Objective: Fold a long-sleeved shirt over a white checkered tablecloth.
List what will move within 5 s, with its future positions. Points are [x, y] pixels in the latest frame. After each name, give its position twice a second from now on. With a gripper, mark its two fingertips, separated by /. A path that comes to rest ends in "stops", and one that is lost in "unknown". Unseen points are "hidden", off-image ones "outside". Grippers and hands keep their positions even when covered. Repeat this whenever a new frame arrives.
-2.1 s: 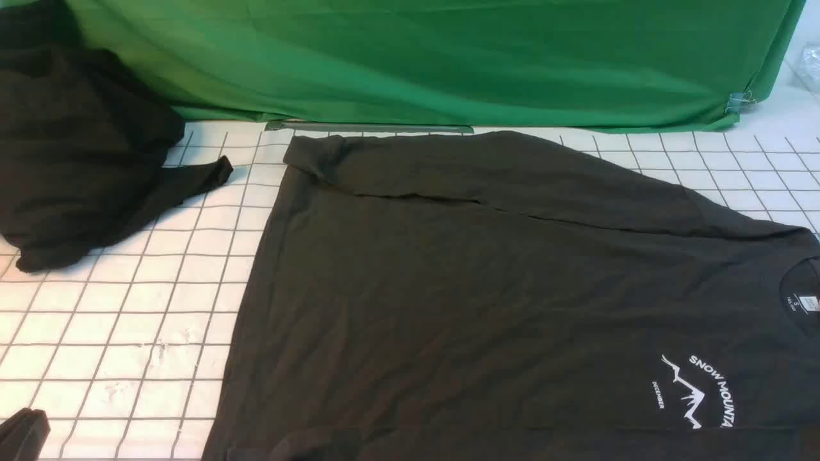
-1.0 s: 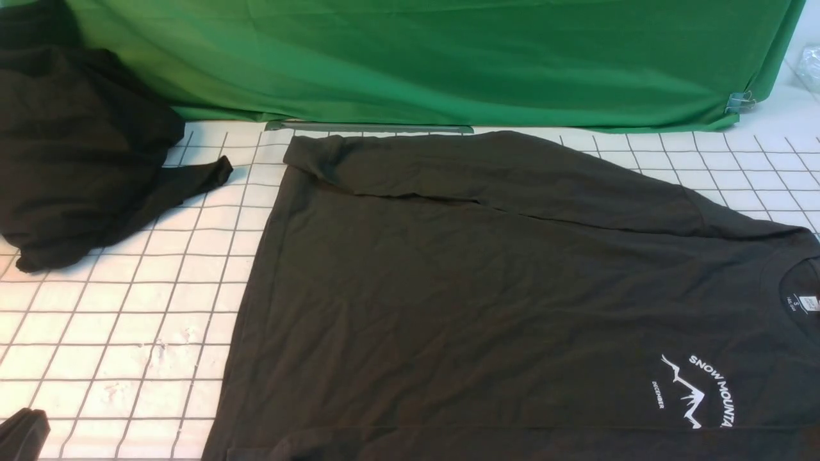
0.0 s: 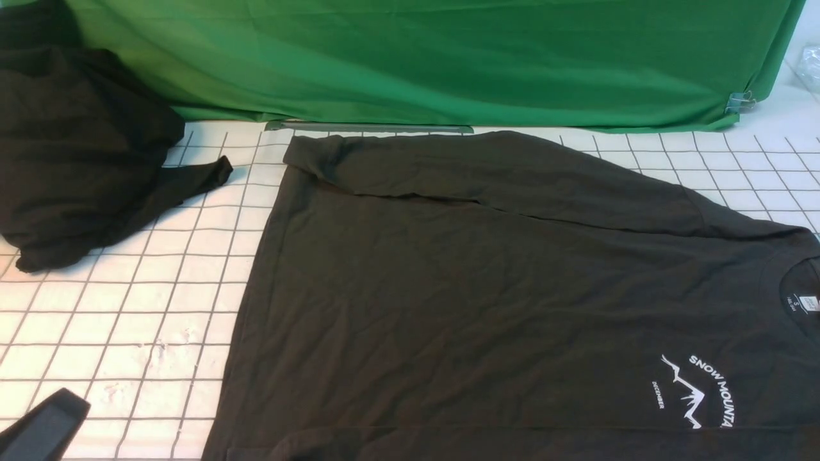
dark long-sleeved shirt: [512, 320] [512, 320] [512, 320] [512, 320] [512, 320] [512, 320] [505, 306] stops
robot's left gripper: [70, 404]/[70, 404] outside [189, 396]/[189, 396] outside outside outside [250, 287]/[254, 287] [268, 193]/[271, 193] [249, 239]/[269, 239] [304, 145]/[340, 125] [316, 182]/[343, 164]

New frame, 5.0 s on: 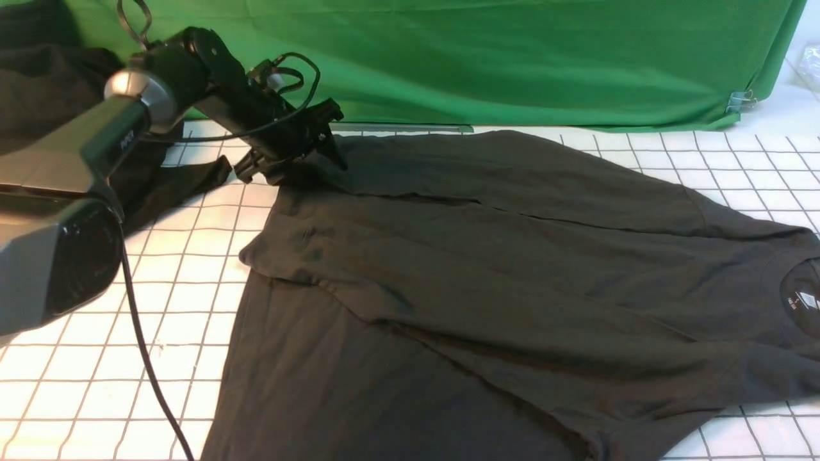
dark long-sleeved shirt: [500, 307] [500, 307] [495, 307] [484, 318] stops
robot's left gripper: [316, 182]/[343, 164] [326, 174]/[329, 172] [288, 28]/[290, 27] [261, 279]/[263, 278] [225, 346]/[265, 332] [137, 378]/[200, 366] outside outside outside outside outside
robot's right gripper: outside outside outside outside outside outside [811, 427]/outside [777, 428]/[799, 419] [777, 428]/[800, 419] [777, 430]/[801, 421] outside

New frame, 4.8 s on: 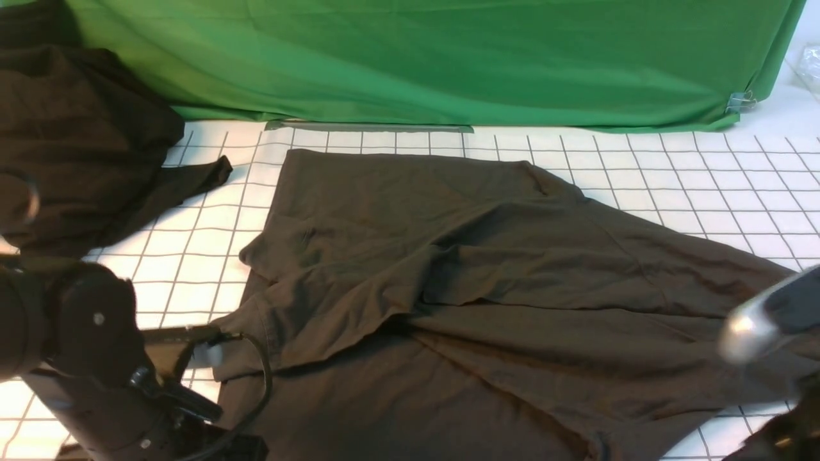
dark long-sleeved shirt: [484, 318] [484, 318] [484, 318] [484, 318] [484, 324] [483, 336] [486, 318] [486, 287] [484, 276] stops
robot's left gripper: outside outside outside outside outside outside [241, 271]/[242, 271] [267, 152]/[268, 152] [281, 162]/[282, 162] [259, 151]/[289, 140] [230, 50]/[254, 48]
robot's right gripper: outside/[760, 455] outside outside/[613, 451] outside outside outside [631, 344]/[631, 343] [588, 218]/[589, 218] [542, 212]/[553, 203] [536, 182]/[569, 158] [753, 68]/[754, 68]

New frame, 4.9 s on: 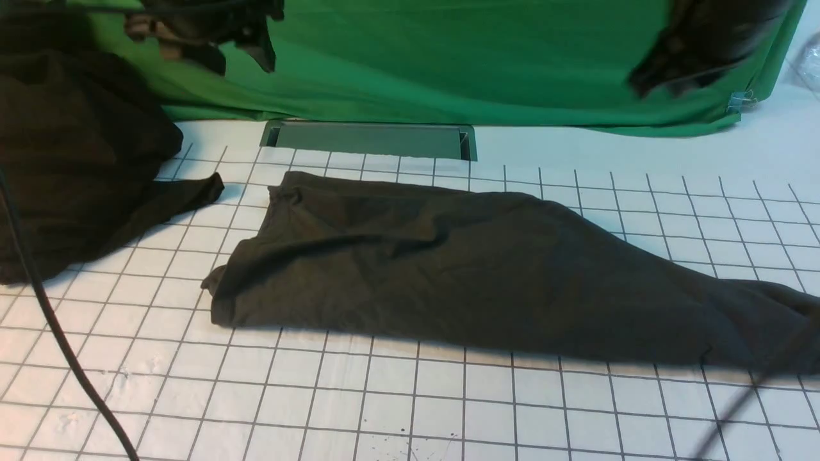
dark long-sleeved shirt: [484, 275] [484, 275] [484, 275] [488, 272] [497, 259] [468, 259] [440, 259] [423, 259] stops
robot's left gripper: [228, 67]/[268, 62] [254, 109]/[255, 109] [237, 172]/[238, 172] [237, 172]/[238, 172] [242, 162]/[243, 162] [247, 157]/[247, 157] [195, 113]/[195, 112] [185, 111]/[185, 110] [222, 224]/[247, 218] [261, 294]/[309, 288] [262, 266]/[270, 265]
robot's right gripper: [683, 81]/[685, 80] outside [803, 315]/outside [790, 342]/[801, 345] [811, 232]/[819, 233] [771, 100]/[779, 101] [426, 105]/[439, 105] [332, 197]/[390, 190] [543, 226]/[601, 210] [549, 288]/[601, 274] [554, 305]/[605, 290]

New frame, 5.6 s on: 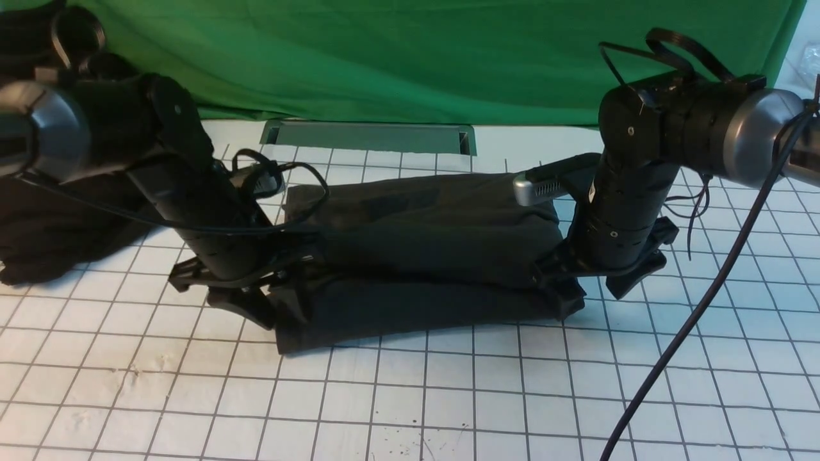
dark long-sleeved shirt: [423, 259] [423, 259] [423, 259] [463, 304] [494, 342] [494, 352] stops
robot's left gripper: [277, 322]/[308, 316] [294, 328]/[299, 327] [295, 325]/[298, 324] [298, 327]/[300, 327] [331, 381]/[334, 381] [317, 412]/[328, 412] [290, 410]/[338, 414] [227, 311]/[281, 323] [250, 249]/[251, 249] [264, 236]/[264, 236] [265, 235]/[265, 235]
robot's right gripper: [557, 310]/[608, 294] [553, 324]/[599, 310] [571, 312]/[575, 311] [626, 337]/[631, 336] [679, 449]/[685, 447] [675, 444]/[683, 442] [656, 435]/[703, 420] [728, 265]/[754, 255] outside outside outside

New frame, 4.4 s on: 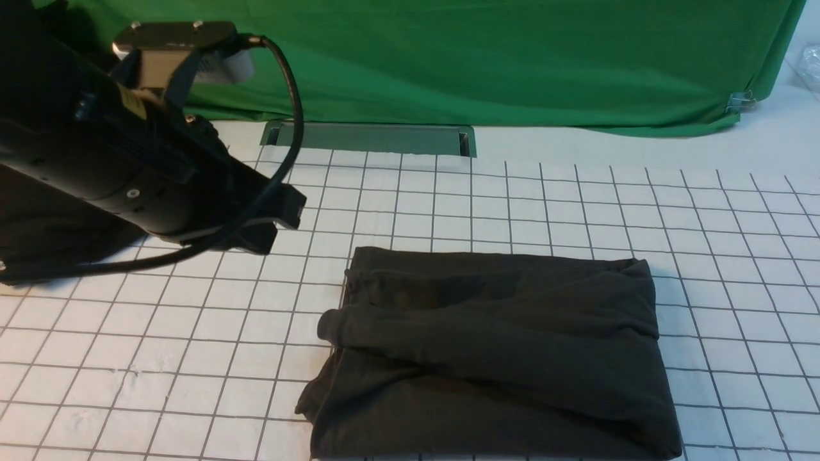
robot's left gripper: [264, 237]/[264, 237] [265, 235]/[265, 235] [265, 235]/[265, 235] [265, 235]/[265, 235] [189, 202]/[190, 202] [89, 281]/[89, 281] [123, 384]/[123, 384] [45, 376]/[45, 376] [37, 422]/[37, 422] [19, 422]/[19, 422] [0, 422]/[1, 422]

